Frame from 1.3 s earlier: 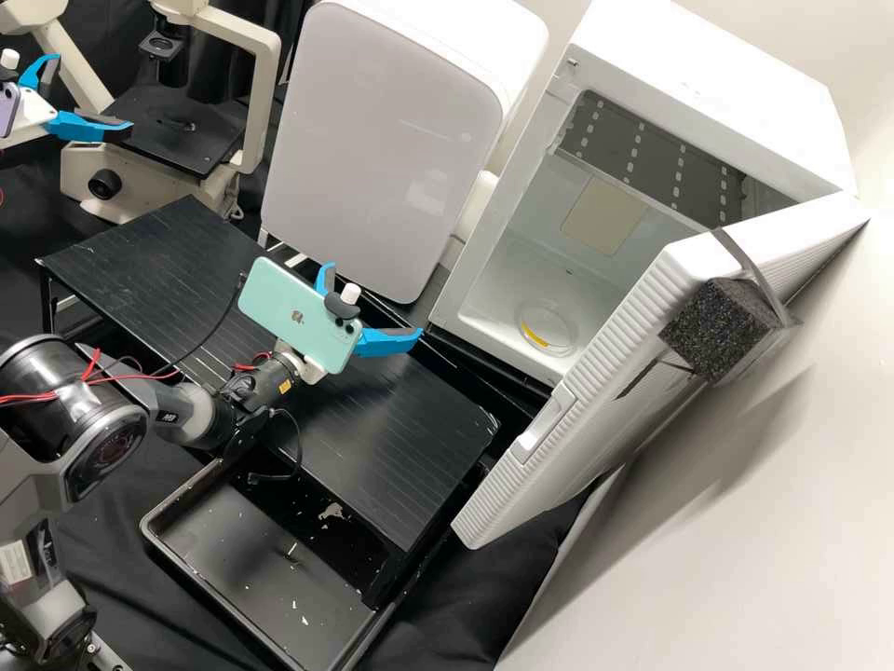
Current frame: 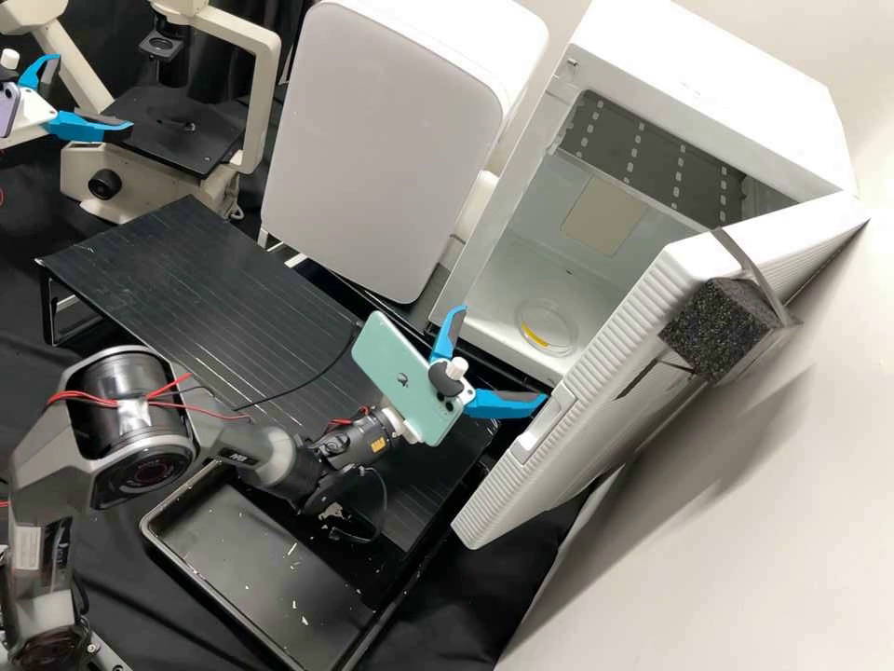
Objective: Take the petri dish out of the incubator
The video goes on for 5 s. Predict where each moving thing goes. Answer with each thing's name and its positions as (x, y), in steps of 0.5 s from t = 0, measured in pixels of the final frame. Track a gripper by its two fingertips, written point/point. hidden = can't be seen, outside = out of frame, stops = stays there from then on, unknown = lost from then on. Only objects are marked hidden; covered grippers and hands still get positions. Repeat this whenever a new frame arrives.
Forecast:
clear petri dish with yellow tape: (546, 329) (546, 329) (546, 329) (546, 329) (546, 329) (546, 329) (546, 329) (547, 327) (540, 334) (531, 342) (460, 335)
right gripper: (465, 306)/(548, 397) (487, 300)/(564, 388) (507, 294)/(579, 379) (515, 289)/(586, 368) (514, 286)/(587, 364) (513, 284)/(588, 361) (519, 286)/(588, 346) (528, 289)/(586, 341) (522, 296)/(579, 346) (513, 303)/(570, 354) (439, 297)/(501, 347)

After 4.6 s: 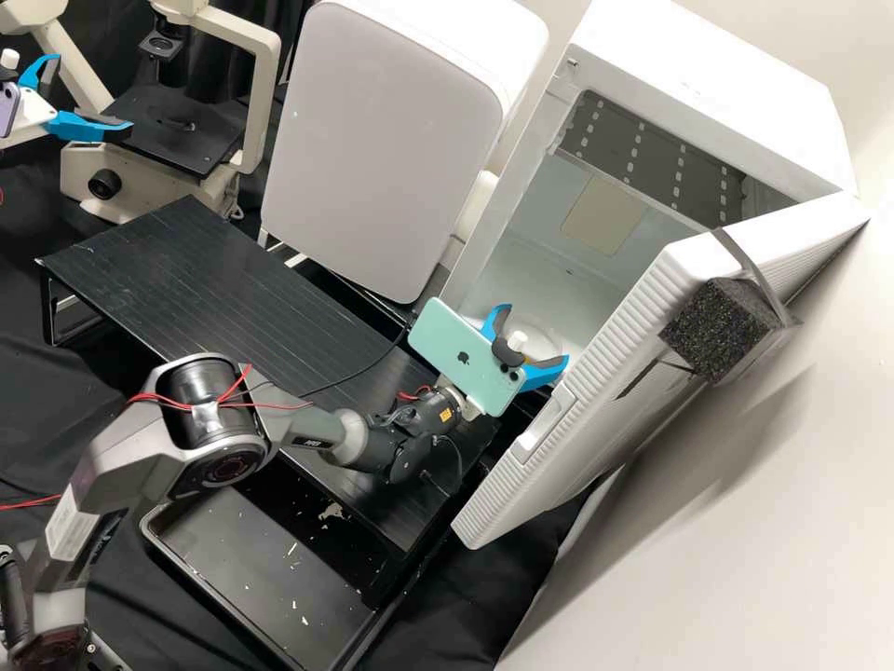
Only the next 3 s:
clear petri dish with yellow tape: (529, 344) (442, 333) (339, 324) (283, 327) (278, 334) stops
right gripper: (511, 305)/(568, 355) (421, 295)/(484, 345) (311, 288)/(383, 331) (251, 293)/(329, 329) (245, 300)/(323, 335) (247, 292)/(335, 342) (254, 276)/(358, 349)

